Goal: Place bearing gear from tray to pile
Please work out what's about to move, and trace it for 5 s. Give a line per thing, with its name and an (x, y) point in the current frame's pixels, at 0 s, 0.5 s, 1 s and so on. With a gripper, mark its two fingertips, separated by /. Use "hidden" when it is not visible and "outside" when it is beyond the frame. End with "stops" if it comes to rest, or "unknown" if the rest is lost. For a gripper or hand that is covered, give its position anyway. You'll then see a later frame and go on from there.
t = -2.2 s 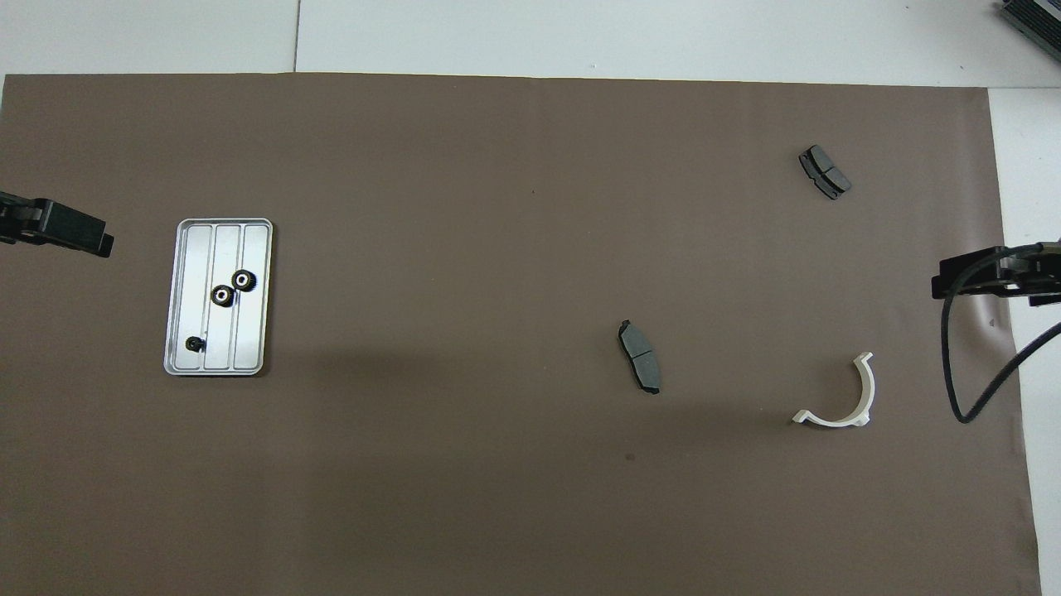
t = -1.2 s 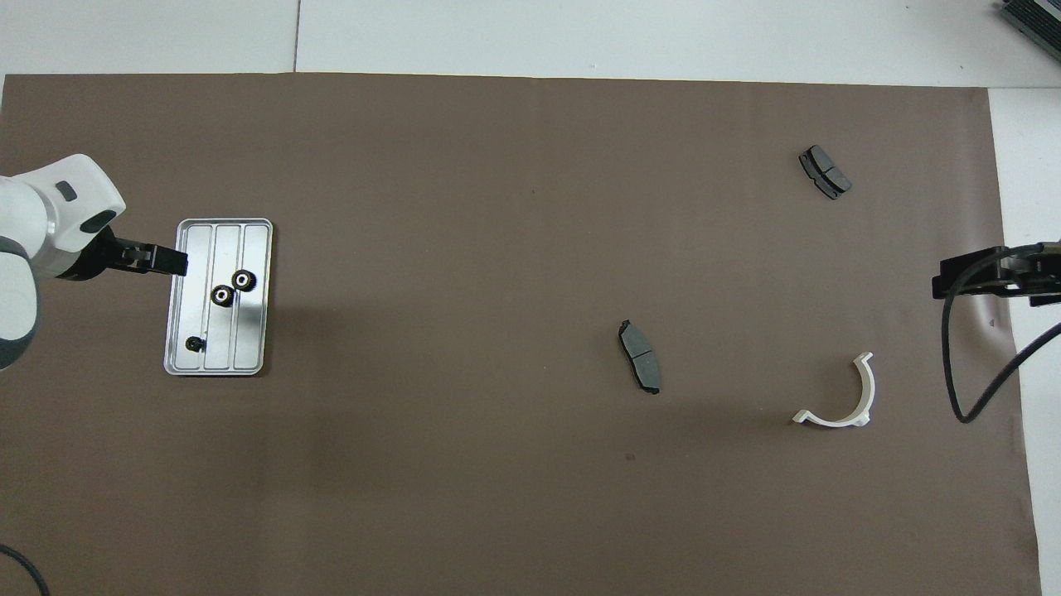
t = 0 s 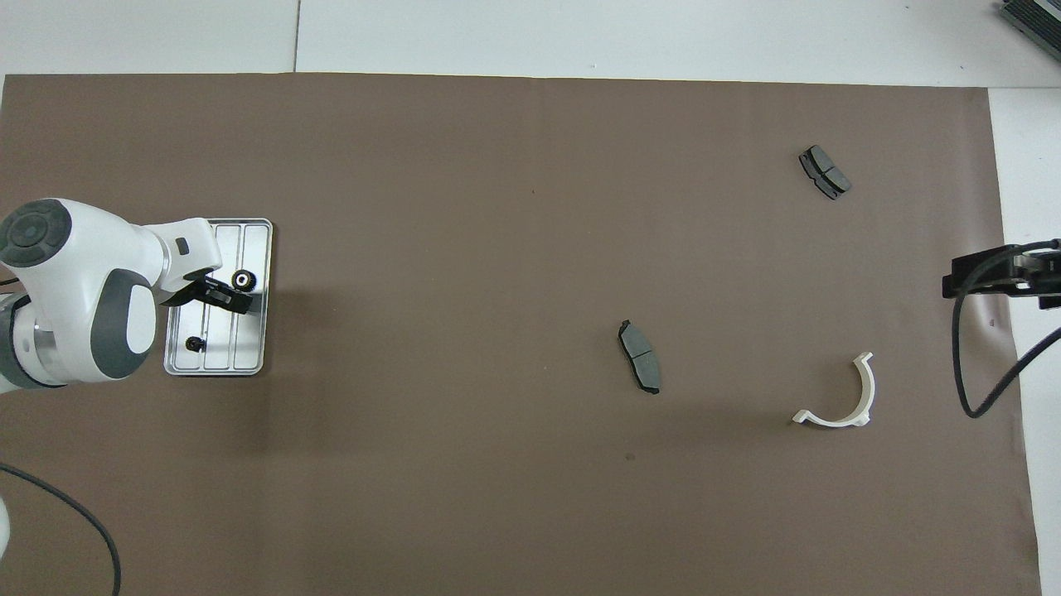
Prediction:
black bearing gear: (222, 296) (222, 296) (219, 291) (303, 265) (469, 306) hidden (524, 336) (524, 336) hidden hidden hidden
robot's left gripper: (242, 299)/(200, 282) (235, 297)/(210, 284) (226, 288)/(207, 279) (311, 263)/(289, 258) (452, 303)/(430, 302) (538, 331)/(510, 330) (499, 276)/(438, 283) (316, 229)/(252, 236) (241, 258)/(178, 256) (254, 267)/(198, 285) (258, 268)/(220, 295)
robot's right gripper: (1043, 296)/(951, 286) (1033, 295)/(941, 287) (1033, 295)/(941, 287) (1034, 296)/(943, 287) (1029, 294)/(939, 285) (918, 254)/(840, 251) (806, 241)/(738, 244) (632, 284)/(569, 286) (566, 319)/(507, 325) (555, 328)/(502, 335) (544, 333)/(510, 338)

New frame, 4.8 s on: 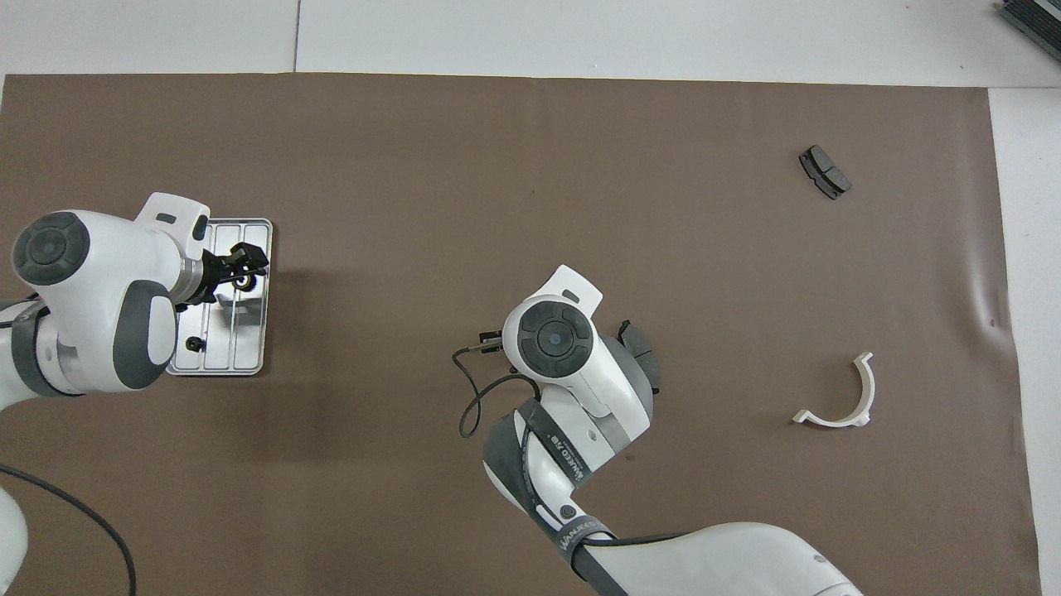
black bearing gear: (244, 280) (244, 280) (244, 280) (267, 247) (436, 270) hidden (514, 333) (514, 333) (514, 333) hidden hidden
robot's left gripper: (258, 266)/(211, 292) (253, 269)/(225, 291) (250, 272)/(232, 286) (271, 241)/(252, 254) (430, 275)/(408, 281) (527, 321)/(501, 323) (509, 285)/(450, 293) (320, 237)/(260, 262) (219, 292)/(156, 302) (221, 336)/(163, 339) (219, 334)/(174, 337)
robot's right gripper: (550, 331)/(507, 336) (538, 334)/(517, 337) (568, 306)/(546, 307) (755, 243)/(732, 244) (842, 255)/(821, 257) (829, 265)/(798, 267) (836, 235)/(776, 236) (722, 261)/(658, 263) (573, 329)/(510, 331) (552, 330)/(495, 337) (550, 327)/(498, 334)

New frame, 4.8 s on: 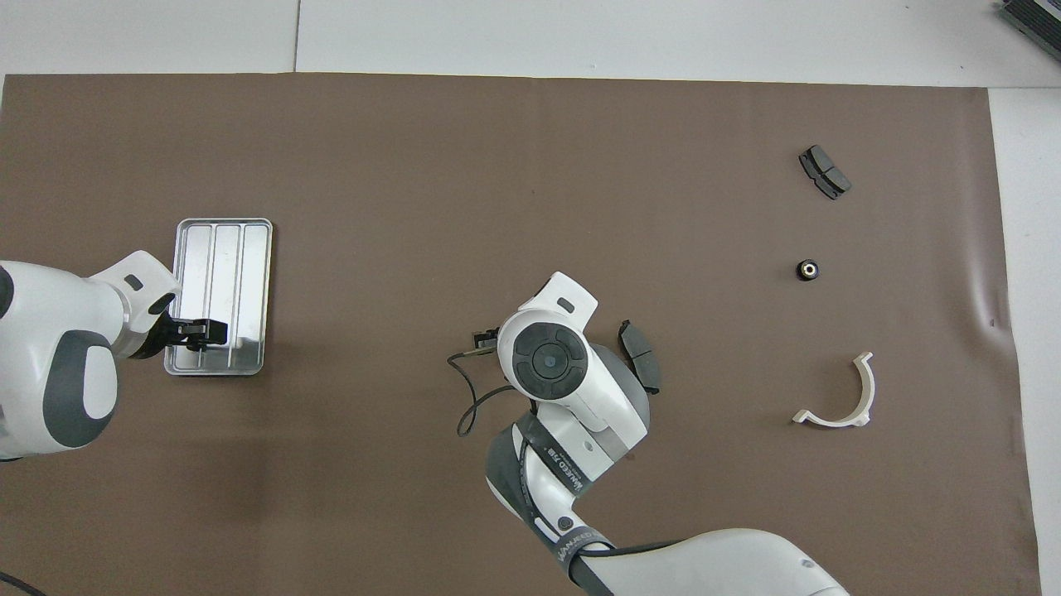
small black bearing gear: (196, 344) (196, 344) (196, 344) (196, 344) (199, 313) (312, 289) hidden hidden (499, 344) hidden hidden
robot's left gripper: (219, 334)/(168, 336) (220, 345)/(182, 347) (207, 348)/(179, 350) (201, 349)/(187, 350) (198, 324)/(184, 325) (300, 276)/(286, 280) (457, 328)/(443, 330) (520, 342)/(484, 346) (448, 246)/(388, 267) (280, 221)/(214, 235) (171, 227)/(92, 235)
robot's right gripper: (551, 326)/(496, 334) (543, 326)/(509, 331) (536, 324)/(514, 327) (631, 272)/(607, 272) (770, 277)/(748, 278) (768, 300)/(745, 301) (797, 264)/(738, 267) (810, 227)/(746, 228) (711, 252)/(647, 253) (573, 313)/(511, 317) (530, 337)/(472, 343)

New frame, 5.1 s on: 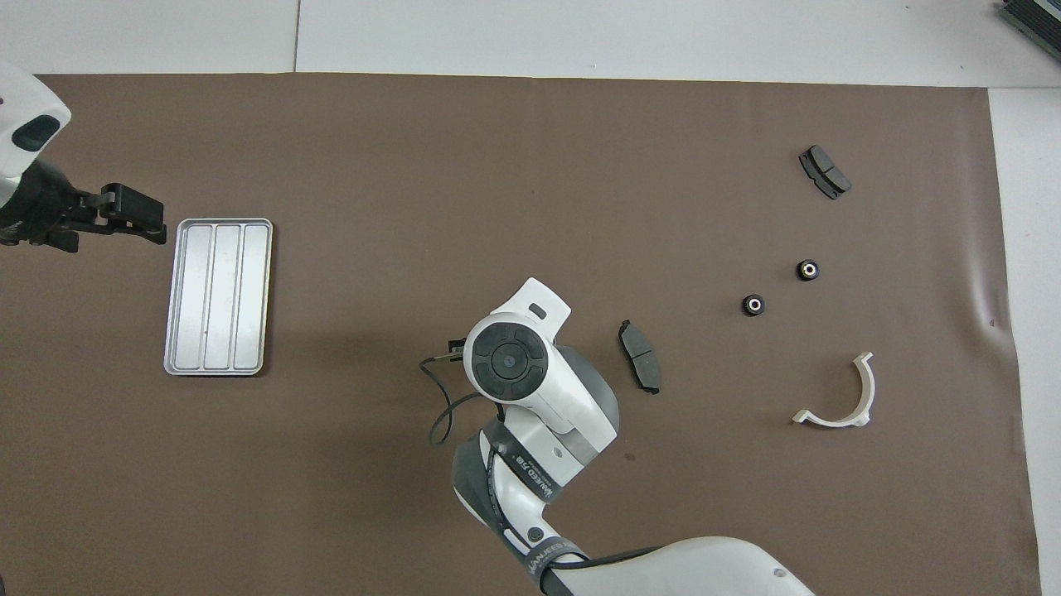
robot's left gripper: (158, 232)/(75, 240) (127, 235)/(35, 243) (150, 229)/(63, 234) (151, 231)/(64, 233) (149, 229)/(62, 230) (142, 201)/(54, 202) stops
robot's right gripper: (530, 337)/(475, 343) (519, 339)/(486, 343) (512, 339)/(498, 341) (529, 303)/(514, 303) (676, 221)/(661, 220) (771, 203)/(757, 202) (760, 226)/(742, 226) (804, 210)/(743, 208) (876, 215)/(803, 210) (959, 269)/(873, 263) (1011, 295)/(920, 284)

